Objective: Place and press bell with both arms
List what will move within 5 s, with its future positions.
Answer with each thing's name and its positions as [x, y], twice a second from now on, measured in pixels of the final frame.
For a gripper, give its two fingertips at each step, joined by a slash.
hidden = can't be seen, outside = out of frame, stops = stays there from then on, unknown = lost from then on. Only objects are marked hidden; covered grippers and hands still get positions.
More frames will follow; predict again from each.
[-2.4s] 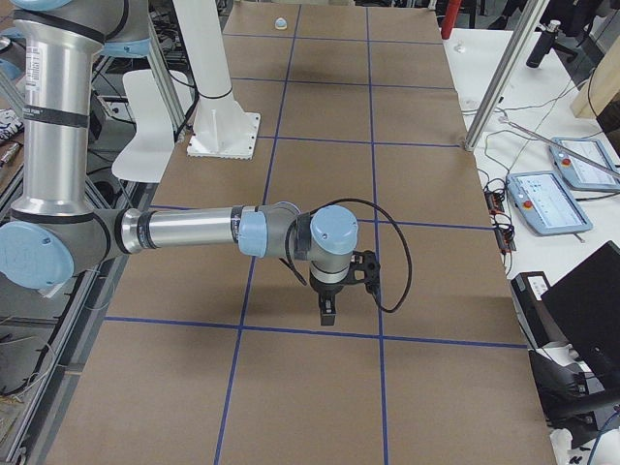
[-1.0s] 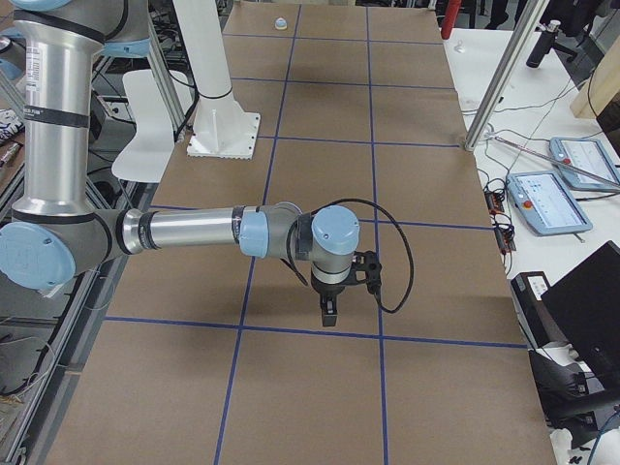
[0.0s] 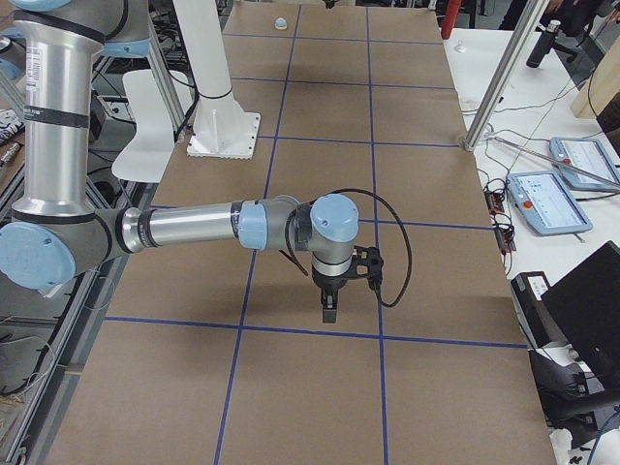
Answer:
robot's left gripper: outside/[325, 9] outside outside [277, 8]/[292, 11] [276, 14]/[291, 16] [276, 19]/[291, 21] [275, 22]/[290, 23] [272, 23]/[287, 24] stops
robot's right gripper: [328, 283]/[329, 317] [330, 281]/[331, 315] [331, 277]/[332, 311] [331, 276]/[332, 310] [334, 273]/[336, 307] [335, 271]/[336, 305] [335, 271]/[337, 304] [336, 270]/[338, 304] stops

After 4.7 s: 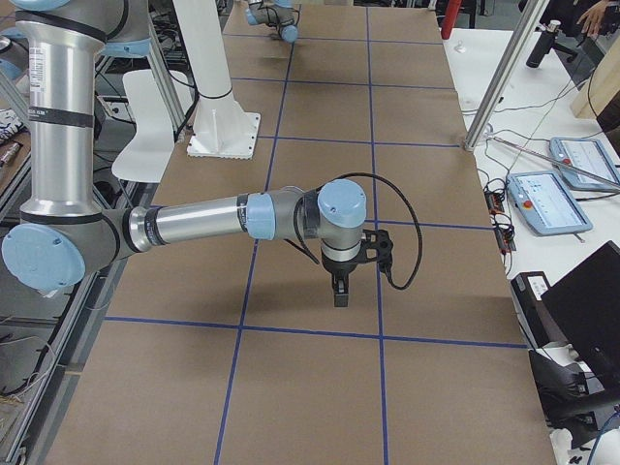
small blue and white bell: hidden hidden hidden hidden hidden hidden hidden hidden hidden [371, 43] [377, 65]
robot's left gripper: [268, 22]/[283, 23] [268, 21]/[283, 22] [268, 22]/[283, 23] [268, 23]/[283, 24] [270, 22]/[280, 23] [268, 14]/[278, 16] [267, 0]/[277, 4] [289, 3]/[299, 10] [335, 17]/[344, 26] [368, 39]/[375, 48] [385, 68]/[389, 76]

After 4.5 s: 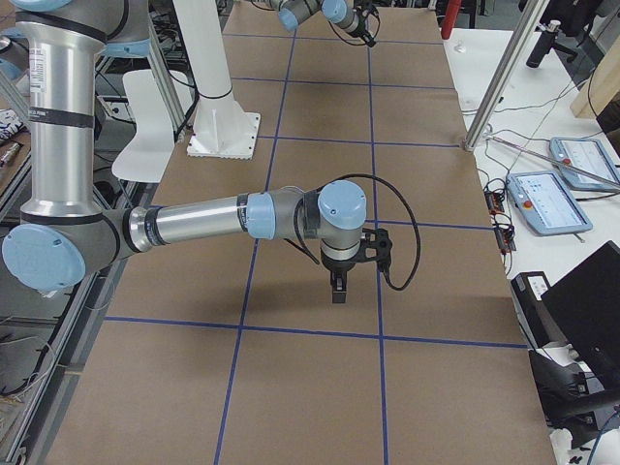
small blue and white bell: [370, 41] [377, 63] [384, 86] [377, 103] [370, 120] [364, 136] [361, 140] [358, 145] stops
robot's left gripper: [365, 35]/[373, 45] [384, 66]/[388, 74] [387, 85]/[387, 93] [380, 113]/[378, 121] [377, 128]/[374, 137] [370, 135]/[367, 144] [367, 141]/[364, 150] [365, 143]/[361, 152] [363, 140]/[358, 153] [378, 129]/[373, 143] [402, 99]/[397, 112]
robot's right gripper: [337, 262]/[338, 296] [337, 262]/[338, 295] [336, 261]/[337, 294] [336, 262]/[336, 296] [336, 265]/[336, 299] [336, 265]/[336, 299] [336, 265]/[336, 299] [336, 265]/[336, 299] [336, 265]/[336, 299] [343, 259]/[344, 292] [363, 233]/[367, 265]

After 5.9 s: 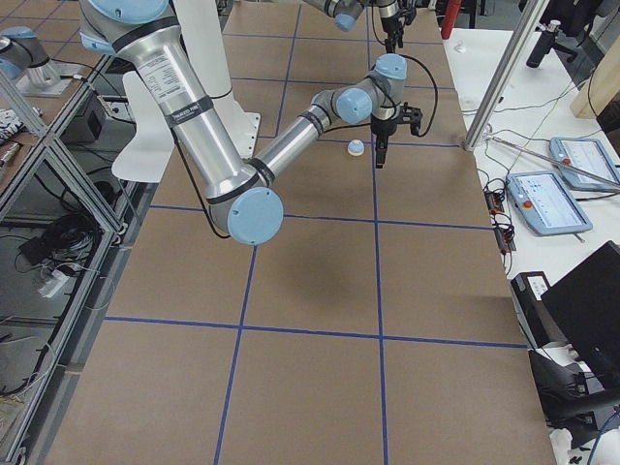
robot's left gripper: [399, 50]/[393, 61] [391, 35]/[384, 46] [389, 31]/[381, 42] [389, 31]/[381, 42] [389, 32]/[381, 43] [389, 32]/[381, 43] [389, 33]/[381, 43] [389, 32]/[381, 43] [388, 32]/[380, 43] [386, 17]/[377, 27] outside
robot's right gripper: [380, 148]/[379, 168] [375, 130]/[372, 146] [373, 121]/[370, 133] [365, 131]/[365, 132] [361, 138]/[361, 138] [360, 143]/[360, 143] [359, 144]/[359, 144] [363, 138]/[363, 138] [370, 127]/[369, 134] [372, 145]/[370, 163] [370, 202]/[374, 226]

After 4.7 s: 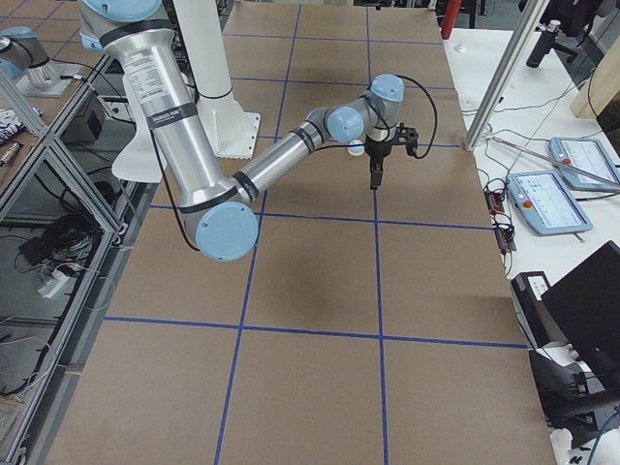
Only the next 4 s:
robot's left gripper: [385, 2]/[376, 12] outside outside outside stops
robot's right gripper: [372, 168]/[373, 189] [361, 237]/[367, 264] [339, 276]/[343, 307] [327, 288]/[329, 321] stops

